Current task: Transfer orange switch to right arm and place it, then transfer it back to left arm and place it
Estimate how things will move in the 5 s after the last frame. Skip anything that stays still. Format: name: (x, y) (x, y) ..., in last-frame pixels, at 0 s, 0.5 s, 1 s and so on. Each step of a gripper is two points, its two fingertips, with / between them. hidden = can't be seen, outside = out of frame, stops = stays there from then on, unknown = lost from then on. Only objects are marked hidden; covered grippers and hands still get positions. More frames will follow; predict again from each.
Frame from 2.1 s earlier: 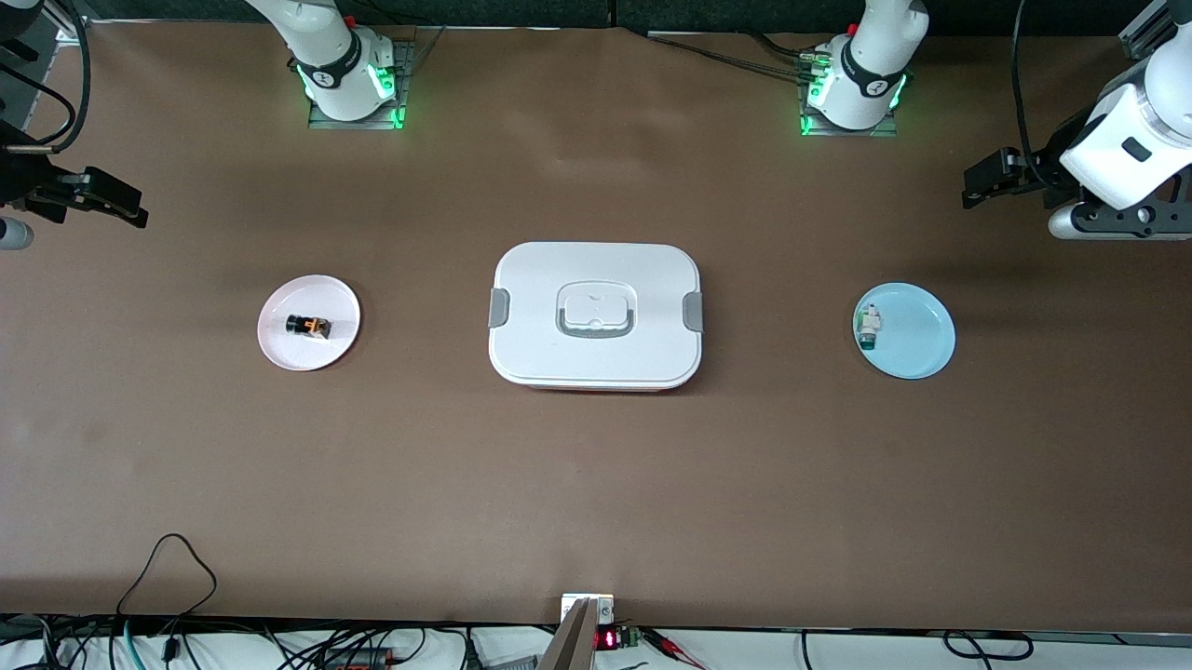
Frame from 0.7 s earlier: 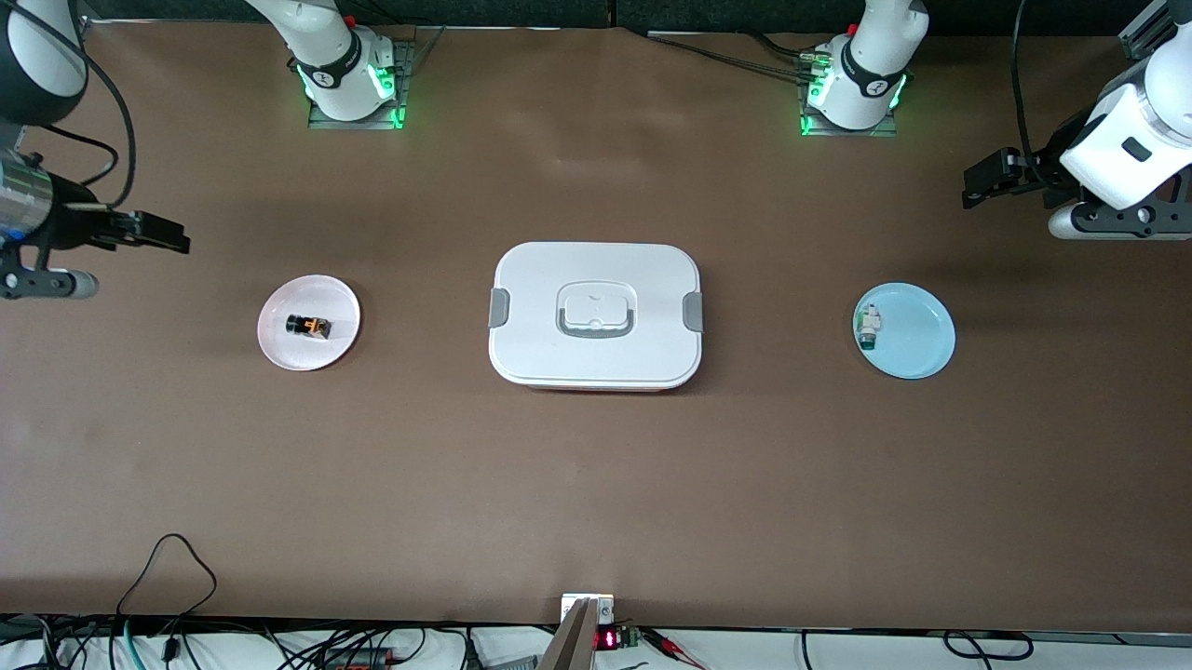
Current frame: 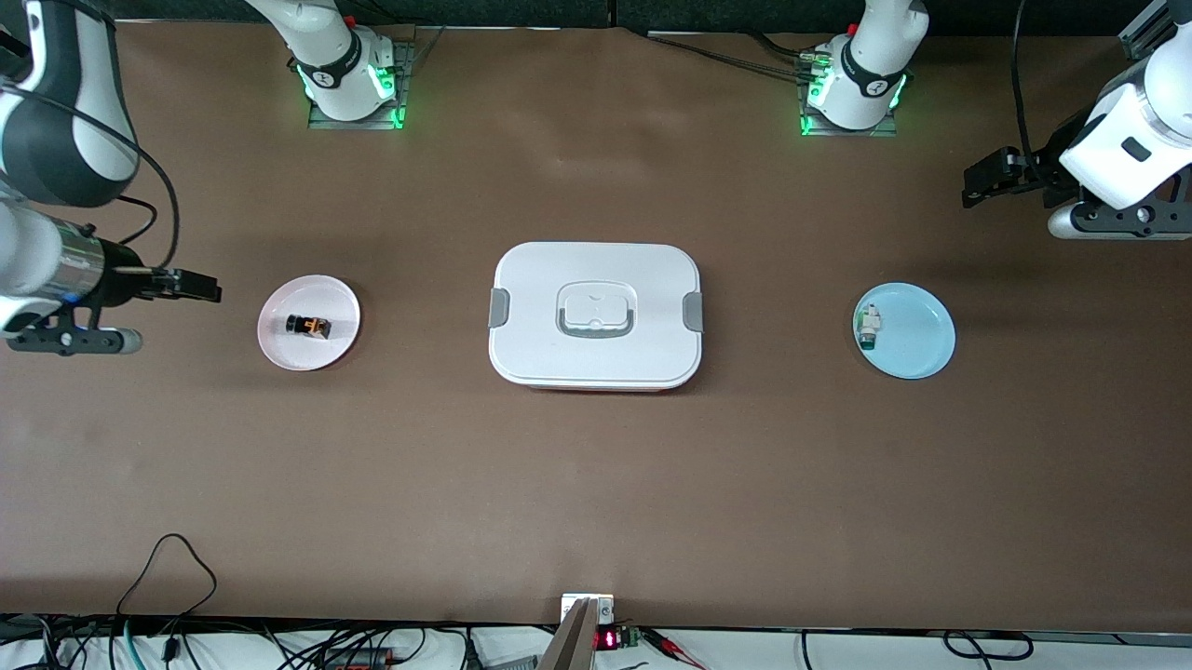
robot's right gripper: (156, 294)/(217, 296) (224, 305)/(279, 304) (241, 312)/(294, 308) (255, 321)/(307, 315) (280, 328)/(330, 323) (275, 329)/(324, 326) (285, 328)/(332, 325) (284, 328)/(331, 325) (284, 327)/(330, 324) (286, 328)/(328, 326) (285, 336)/(323, 334)

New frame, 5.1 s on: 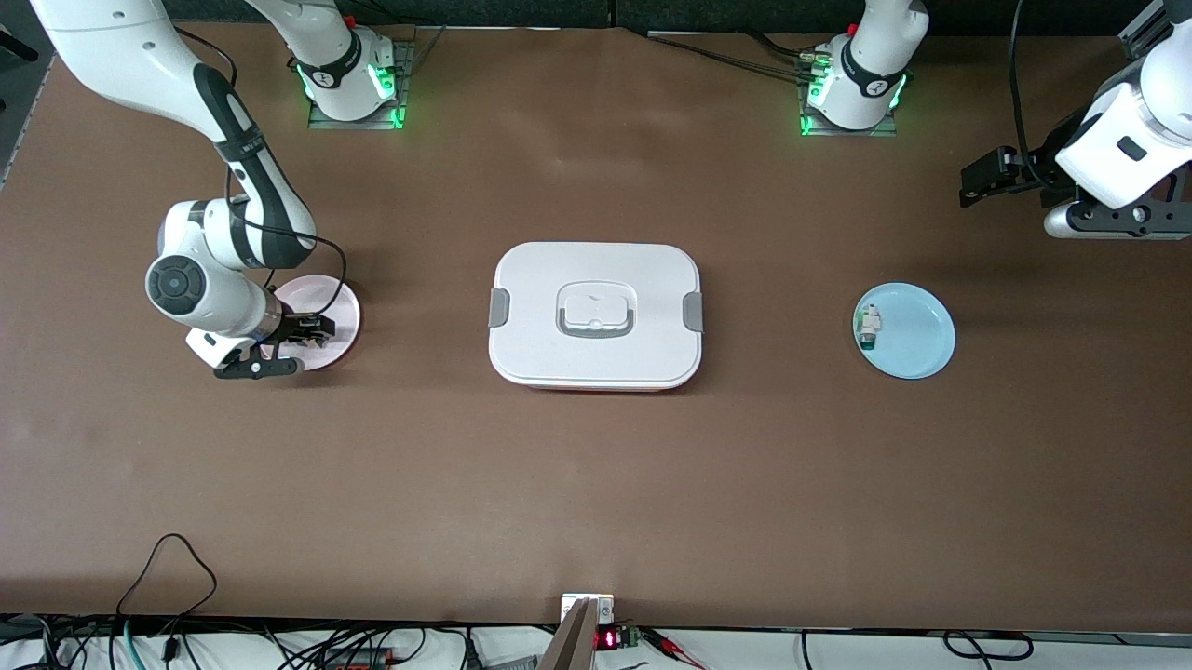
orange and black switch: (307, 329) (300, 335) (356, 320) (407, 302) (457, 285) (507, 267) (550, 262) (601, 256) (646, 251) (667, 249) (667, 251)
robot's left gripper: (963, 200)/(1037, 202) (962, 200)/(1036, 201) (962, 200)/(1036, 201) (961, 200)/(1036, 201) (914, 175)/(980, 185) (823, 155)/(866, 178) (771, 221)/(787, 231) (755, 229)/(760, 232) (693, 240)/(700, 242) (673, 257)/(679, 259) (690, 249)/(688, 253)
robot's right gripper: (283, 339)/(322, 336) (273, 344)/(318, 339) (325, 341)/(373, 327) (409, 319)/(448, 279) (463, 312)/(494, 260) (511, 302)/(529, 242) (560, 292)/(568, 229) (606, 288)/(611, 225) (658, 280)/(665, 218) (676, 280)/(685, 218) (675, 282)/(684, 219)

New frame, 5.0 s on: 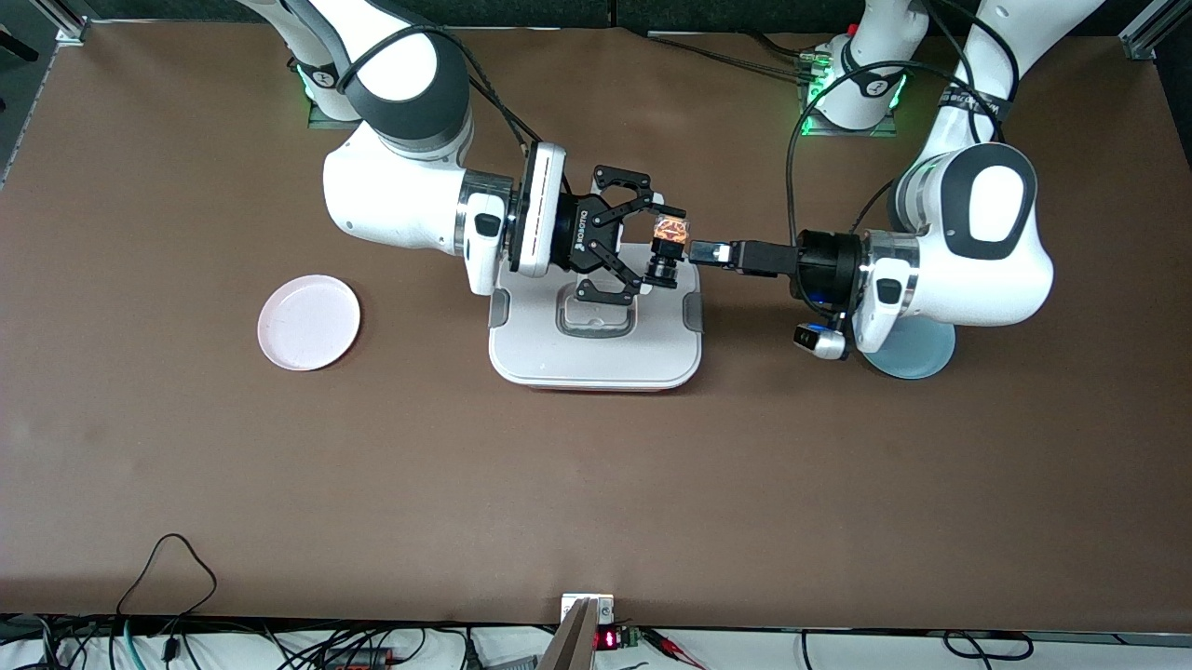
orange and black switch: (667, 251) (667, 251) (665, 252) (665, 253) (665, 253) (665, 253) (671, 255) (680, 258) (733, 260) (804, 259) (860, 266)
robot's left gripper: (689, 249)/(688, 253) (690, 241)/(685, 245) (656, 229)/(656, 235) (665, 228)/(663, 232) (663, 229)/(663, 232) (663, 230)/(662, 232) (665, 232)/(665, 234) (672, 237)/(673, 240) (738, 242)/(743, 251) (805, 235)/(812, 250) (880, 248)/(885, 267)
robot's right gripper: (675, 282)/(684, 219) (675, 282)/(685, 219) (674, 283)/(684, 220) (674, 284)/(684, 221) (674, 284)/(684, 221) (674, 284)/(684, 222) (669, 291)/(682, 213) (667, 293)/(680, 214) (616, 324)/(635, 247) (491, 356)/(515, 288) (422, 377)/(452, 316)

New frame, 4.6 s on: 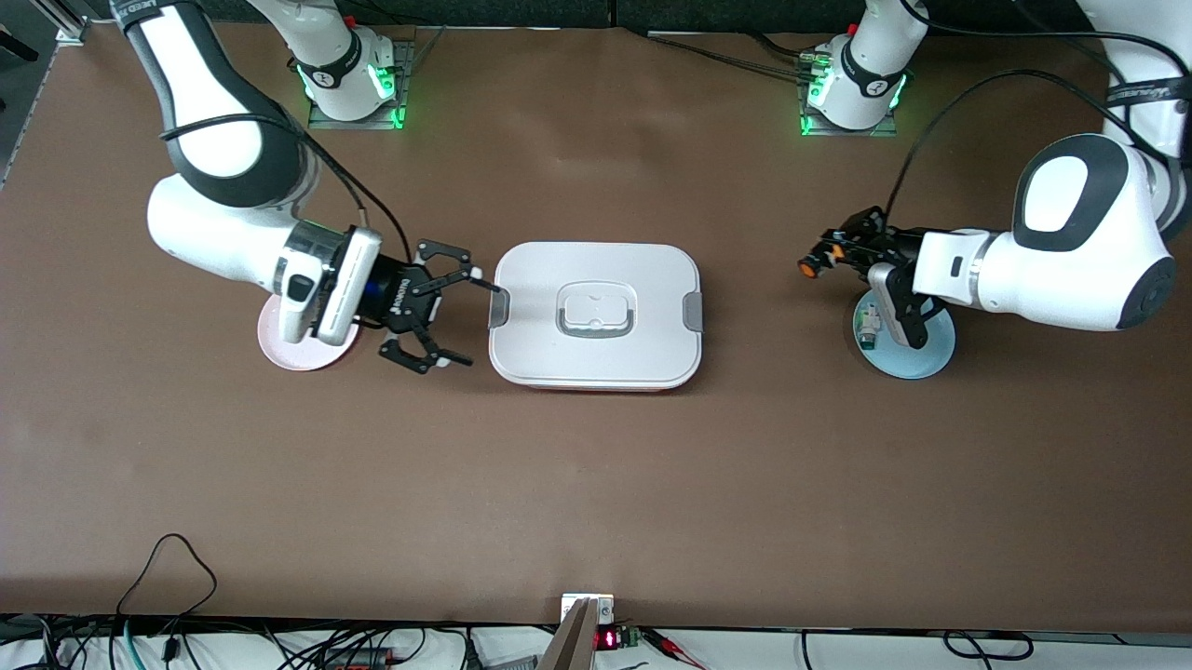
orange and black switch: (819, 259) (873, 268) (887, 287) (900, 307) (912, 327) stops
robot's left gripper: (825, 237)/(832, 253) (890, 253)/(894, 273) (897, 279)/(897, 298) (923, 299)/(923, 318) (923, 319)/(924, 336) (917, 329)/(918, 345) (917, 326)/(918, 343) (917, 326)/(918, 342) (918, 315)/(920, 350) (931, 306)/(942, 354) (946, 300)/(977, 343)
robot's right gripper: (472, 360)/(498, 293) (398, 381)/(429, 323) (320, 356)/(357, 319) (272, 309)/(319, 294) (172, 265)/(241, 257) (45, 251)/(121, 259) (52, 238)/(127, 247) (68, 239)/(139, 246) (79, 234)/(148, 241) (67, 230)/(135, 237) (73, 234)/(146, 239)

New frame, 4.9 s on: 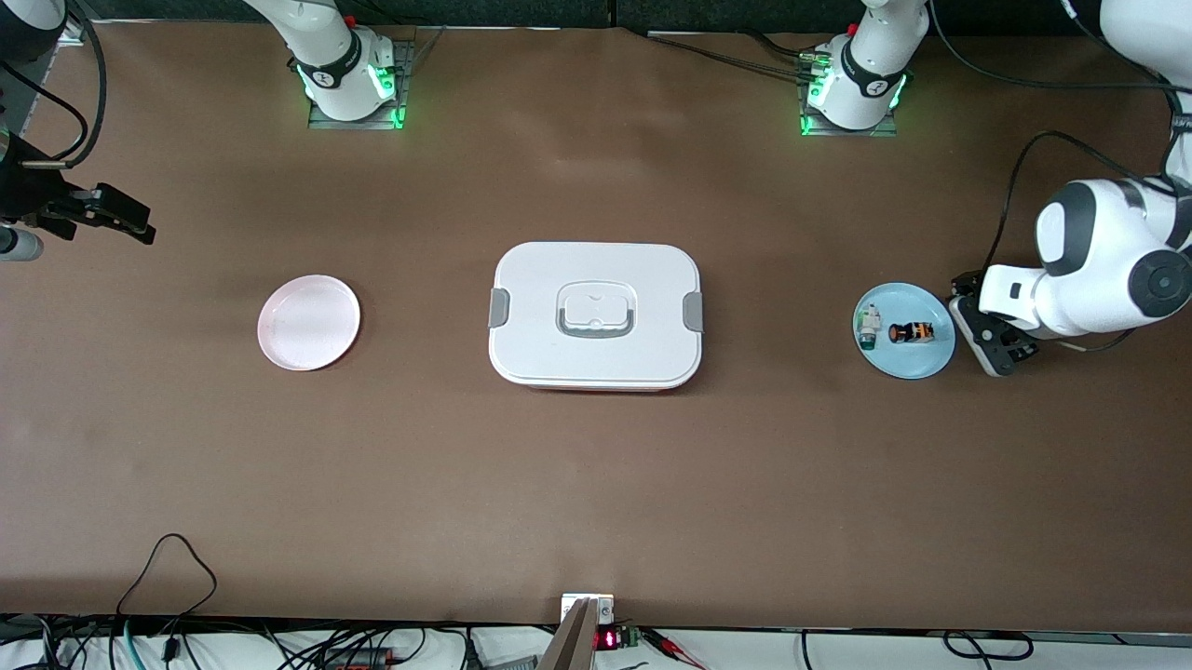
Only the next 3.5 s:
robot's left gripper: (949, 301)/(976, 346) (946, 290)/(993, 323) (979, 268)/(1043, 280) (1007, 247)/(1077, 254) (985, 230)/(1055, 236) (976, 223)/(1048, 230) stops
robot's right gripper: (76, 234)/(148, 238) (81, 238)/(154, 241) (79, 231)/(152, 235) (76, 216)/(150, 220) (79, 208)/(154, 210) stops

